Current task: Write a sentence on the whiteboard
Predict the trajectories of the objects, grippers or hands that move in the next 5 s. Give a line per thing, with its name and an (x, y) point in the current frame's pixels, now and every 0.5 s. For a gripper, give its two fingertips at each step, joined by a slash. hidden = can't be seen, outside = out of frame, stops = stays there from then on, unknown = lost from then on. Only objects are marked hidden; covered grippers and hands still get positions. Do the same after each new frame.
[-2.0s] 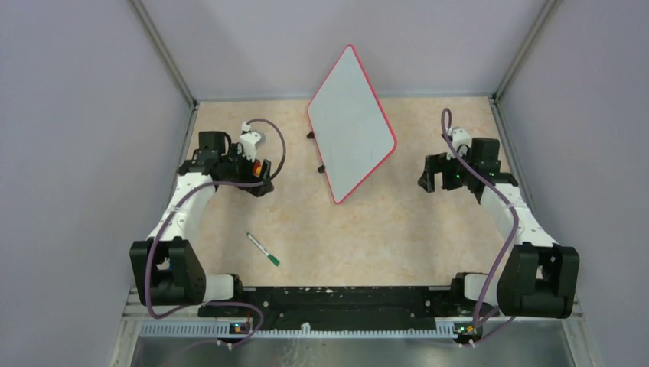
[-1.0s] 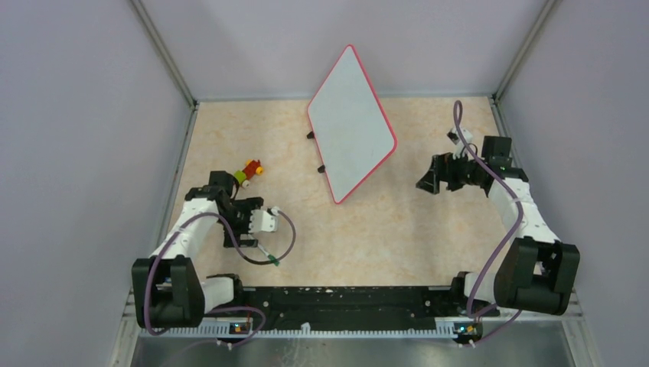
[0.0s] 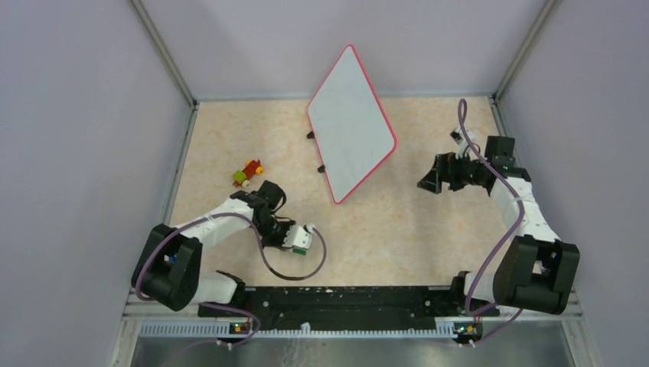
white marker pen: (285, 247) (322, 237) (343, 207) (351, 205) (358, 204) (369, 203) (404, 207) (434, 208) (437, 201) (448, 202) (448, 202)
green marker cap: (300, 251) (338, 236) (360, 200) (368, 198) (376, 197) (387, 196) (421, 198) (449, 201) (450, 211) (454, 218) (454, 218)
robot's left gripper: (285, 249)/(285, 249) (324, 238)/(324, 238) (347, 207)/(347, 207) (364, 202)/(364, 202) (370, 203)/(370, 203) (359, 191)/(362, 206) (295, 145)/(305, 156) (288, 146)/(298, 154) (292, 138)/(299, 146) (298, 136)/(304, 145) (309, 136)/(313, 143)
robot's right gripper: (419, 184)/(437, 178) (413, 183)/(426, 178) (388, 195)/(393, 188) (380, 198)/(383, 192) (379, 194)/(380, 192) (391, 185)/(392, 185) (434, 183)/(435, 183) (444, 202)/(446, 202) (447, 214)/(449, 214) (449, 215)/(457, 215) (450, 200)/(460, 200)

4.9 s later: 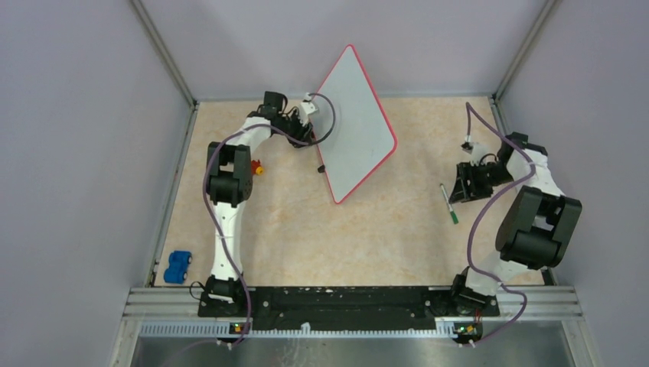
red-framed whiteboard: (350, 125) (354, 126) (368, 130) (389, 133) (391, 133) (391, 134) (391, 134) (391, 134) (391, 134) (391, 134) (370, 142)
robot's left gripper: (309, 137)/(313, 144) (311, 141)/(313, 144) (320, 160)/(322, 163) (343, 178)/(345, 184) (355, 188)/(358, 197) (343, 190)/(347, 203) (319, 166)/(325, 178) (319, 167)/(326, 179) (318, 170)/(324, 181) (315, 171)/(322, 182) (302, 164)/(311, 174)
robot's right gripper: (450, 202)/(460, 201) (449, 194)/(460, 193) (449, 192)/(463, 190) (463, 186)/(479, 185) (452, 196)/(465, 194) (421, 199)/(435, 195) (408, 197)/(419, 194) (402, 190)/(413, 189) (398, 187)/(408, 186) (399, 186)/(403, 186) (395, 188)/(397, 188)

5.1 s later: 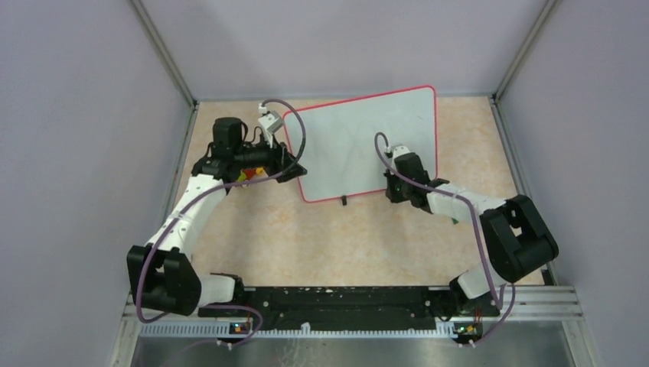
red-framed whiteboard: (364, 144) (342, 168) (334, 181) (331, 189) stops
white marker pen: (448, 202) (448, 202) (448, 202) (448, 202) (448, 202) (448, 202) (448, 202) (448, 202) (448, 202) (449, 199) (440, 144)
green marker cap: (454, 218) hidden hidden hidden hidden hidden (454, 218) (454, 218) (454, 218) (458, 214) (443, 164)
robot's left gripper: (297, 159)/(306, 170) (278, 136)/(291, 148) (276, 129)/(291, 144) (275, 125)/(290, 141) (275, 123)/(291, 139) (275, 122)/(291, 138) (276, 125)/(293, 139) (275, 125)/(292, 138) (276, 129)/(293, 142) (276, 128)/(293, 141) (278, 118)/(294, 131)
robot's right gripper: (389, 193)/(390, 192) (372, 214)/(373, 213) (371, 223)/(372, 222) (371, 231)/(372, 230) (369, 238)/(376, 231) (365, 235)/(378, 218) (416, 200)/(432, 188) (444, 200)/(455, 195) (443, 204)/(452, 199) (450, 200)/(450, 200) (440, 153)/(441, 152)

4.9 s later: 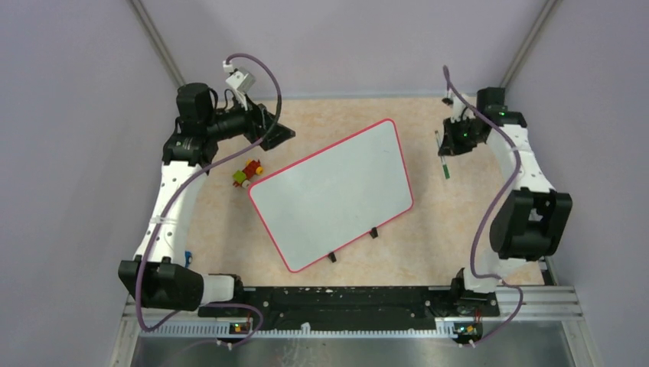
white marker pen: (441, 153) (419, 121) (395, 110) (385, 112) (380, 119) (371, 130) (364, 146) (367, 175) (373, 181) stops
green marker cap: (446, 171) (417, 144) (388, 134) (379, 138) (375, 142) (361, 148) (346, 160) (343, 179) hidden hidden hidden
robot's left gripper: (278, 118)/(294, 131) (336, 133)/(346, 155) (369, 137)/(377, 153) (379, 138)/(383, 150) (382, 142)/(386, 149) (372, 153)/(372, 153) (352, 161)/(352, 162) (357, 187)/(358, 188) (360, 191)/(361, 192) stops
robot's right gripper: (440, 154)/(441, 154) (412, 118)/(412, 117) (390, 110)/(390, 110) (383, 113)/(383, 113) (379, 118)/(379, 118) (376, 131)/(381, 130) (381, 165)/(387, 157) (378, 173)/(381, 167) (374, 177)/(376, 174) (374, 183)/(375, 181) (373, 186)/(374, 185)

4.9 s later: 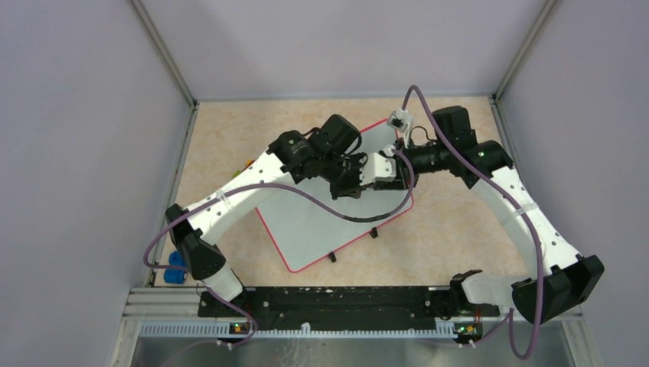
white marker pen: (377, 183) (375, 185) (378, 183) (381, 179) (401, 166) (422, 144) (426, 141) (424, 146) (418, 153) stops
green marker cap: hidden hidden hidden (360, 181) (376, 170) (347, 187) hidden hidden hidden hidden (233, 220)
robot's left gripper: (359, 194)/(359, 195) (355, 180)/(357, 196) (358, 177)/(359, 194) (362, 186)/(362, 186) (375, 172)/(375, 172) (347, 190)/(347, 190) (222, 120)/(222, 120) (218, 188)/(218, 188) (226, 210)/(226, 210) (229, 219)/(229, 219) (232, 219)/(235, 219)
robot's right gripper: (373, 186)/(374, 185) (374, 183)/(375, 182) (371, 183)/(372, 182) (377, 178)/(377, 177) (396, 163)/(397, 162) (420, 141)/(421, 140) (425, 136)/(426, 135) (422, 144)/(422, 144) (417, 151)/(417, 151) (412, 153)/(413, 153) (411, 154)/(412, 153)

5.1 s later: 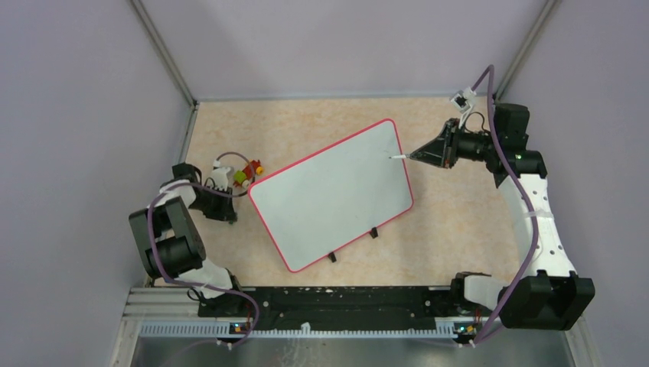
white marker pen: (414, 156) (410, 157) (394, 157) (376, 164) (367, 171) (359, 183) (342, 177) (317, 181) (299, 202) (292, 196) (285, 189)
robot's left gripper: (233, 218)/(237, 219) (234, 217)/(243, 219) (228, 174)/(241, 178) (231, 147)/(247, 161) (248, 164)/(262, 176) (253, 173)/(266, 185) (257, 175)/(267, 185) (266, 181)/(268, 183) stops
robot's right gripper: (411, 154)/(412, 154) (410, 157)/(410, 156) (389, 154)/(389, 153) (376, 164)/(377, 162) (361, 170)/(361, 168) (351, 181)/(352, 179) (338, 177)/(338, 175) (312, 182)/(312, 179) (292, 204)/(292, 201) (282, 197)/(283, 194) (277, 191)/(277, 189)

